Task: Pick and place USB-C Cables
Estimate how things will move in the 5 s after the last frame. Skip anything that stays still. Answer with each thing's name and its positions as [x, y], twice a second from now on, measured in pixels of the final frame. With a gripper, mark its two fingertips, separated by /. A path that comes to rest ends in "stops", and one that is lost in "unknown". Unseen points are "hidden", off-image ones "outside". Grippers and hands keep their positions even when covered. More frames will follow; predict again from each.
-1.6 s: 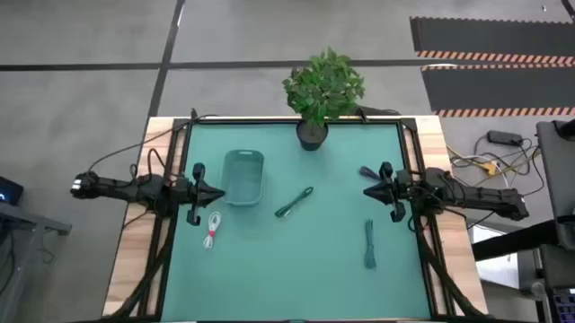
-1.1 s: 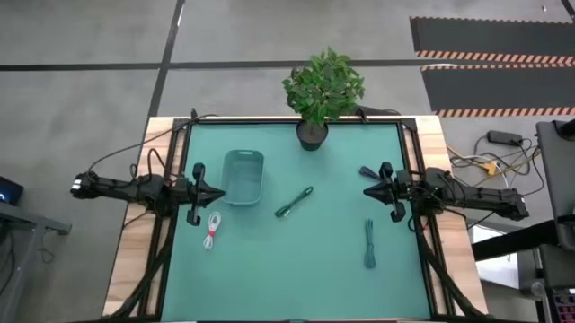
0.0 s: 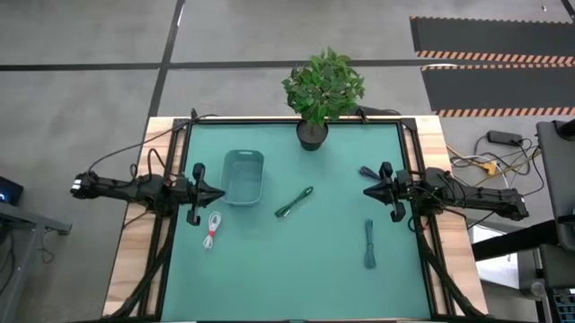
robot's left gripper: [225, 194]/[225, 194] [225, 194]/[225, 194] [225, 194]/[225, 194] [225, 194]/[225, 194] [224, 193]/[224, 193] [215, 185]/[215, 186] [206, 179]/[206, 179] [190, 168]/[190, 168] stops
robot's right gripper: [361, 195]/[361, 195] [361, 195]/[361, 195] [361, 194]/[361, 194] [360, 188]/[360, 188] [360, 187]/[360, 187] [360, 187]/[360, 187] [363, 177]/[363, 177] [355, 178]/[355, 178] [353, 203]/[353, 203] [375, 236]/[375, 236] [369, 238]/[377, 236]

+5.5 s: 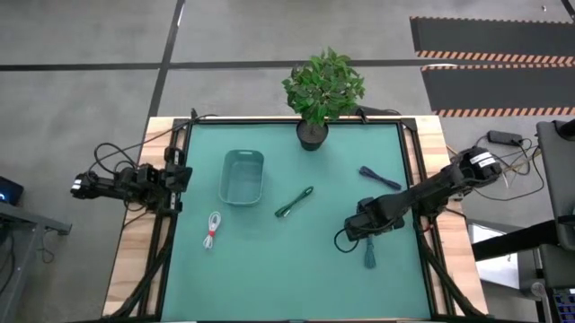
teal coiled cable: [369, 244] [369, 244] [370, 244] [348, 230] [311, 212] [271, 196] [247, 178] [242, 169] [244, 169] [246, 170] [244, 174]
robot's right gripper: [363, 235]/[374, 231] [364, 235]/[369, 233] [364, 235]/[365, 235] [353, 226]/[354, 226] [304, 203]/[304, 202] [271, 188]/[271, 188] [242, 169]/[242, 169] [233, 161]/[233, 160] [235, 173]/[235, 172] [241, 180]/[240, 180] [242, 185]/[241, 185]

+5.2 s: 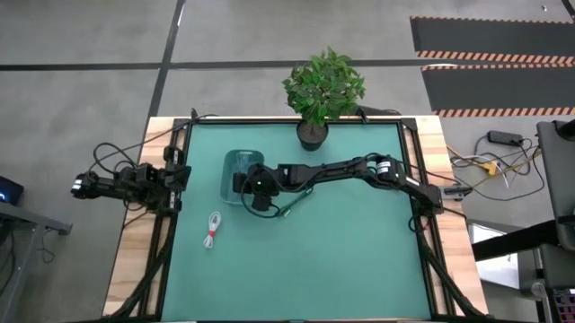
robot's left gripper: [191, 169]/[191, 169] [191, 169]/[191, 169] [191, 168]/[191, 169] [191, 168]/[191, 169] [191, 169]/[191, 169] [191, 169]/[191, 169] [193, 169]/[193, 169] [204, 173]/[204, 173] [213, 175]/[213, 176] [223, 180]/[223, 180] [234, 177]/[234, 178]
robot's right gripper: [242, 185]/[241, 185] [243, 185]/[241, 185] [243, 184]/[241, 184] [244, 183]/[240, 182] [245, 182]/[239, 180] [244, 186]/[244, 186] [267, 204]/[267, 204] [289, 207]/[289, 207] [314, 200]/[314, 200] [336, 185]/[336, 184] [346, 180]/[346, 180]

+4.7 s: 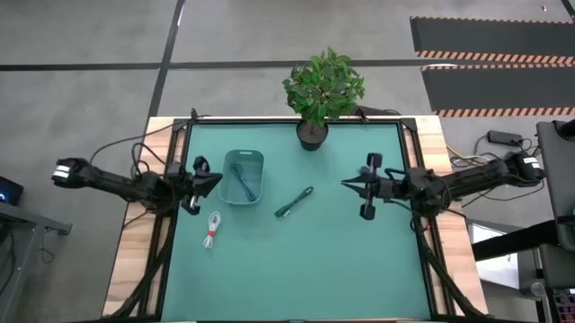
white cable with red strap: [212, 230] [212, 230] [212, 230] [212, 230] [212, 230] [212, 230] [212, 230] [212, 230] [215, 232] [219, 234] [233, 229]
robot's left gripper: [224, 177]/[224, 177] [242, 178]/[242, 178] [267, 191]/[267, 191] [260, 208]/[260, 208] [222, 238]/[222, 238] [210, 233]/[213, 234] [205, 230]/[214, 234] [208, 231]/[217, 235] [210, 232]/[216, 235] [214, 235]/[216, 235] [232, 248]/[234, 249]

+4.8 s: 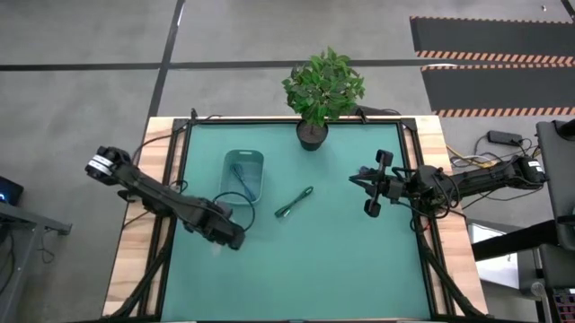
white cable with red strap: [222, 236] [249, 219] [253, 191] [249, 172] [242, 171] stops
robot's left gripper: [224, 240]/[226, 241] [252, 221]/[254, 222] [256, 187]/[258, 187] [252, 168]/[254, 168] [245, 170]/[246, 170] [240, 170]/[242, 170] [240, 171]/[242, 171] [240, 170]/[242, 170] [241, 172]/[243, 172] stops

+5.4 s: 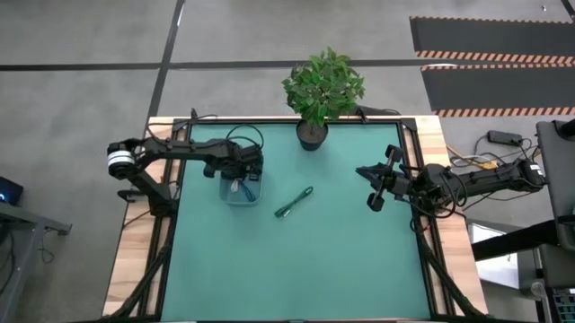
robot's left gripper: [239, 176]/[241, 176] [239, 177]/[241, 177] [239, 178]/[241, 178] [238, 178]/[243, 179] [241, 176]/[248, 178] [250, 169]/[255, 173] [280, 185]/[284, 192] [298, 195]/[302, 203] [297, 195]/[300, 203] [298, 200]/[302, 207] [297, 201]/[301, 208]
robot's right gripper: [356, 170]/[356, 170] [356, 170]/[356, 170] [356, 170]/[356, 170] [356, 170]/[356, 170] [355, 170]/[355, 170] [355, 170]/[356, 170] [350, 175]/[350, 175] stops

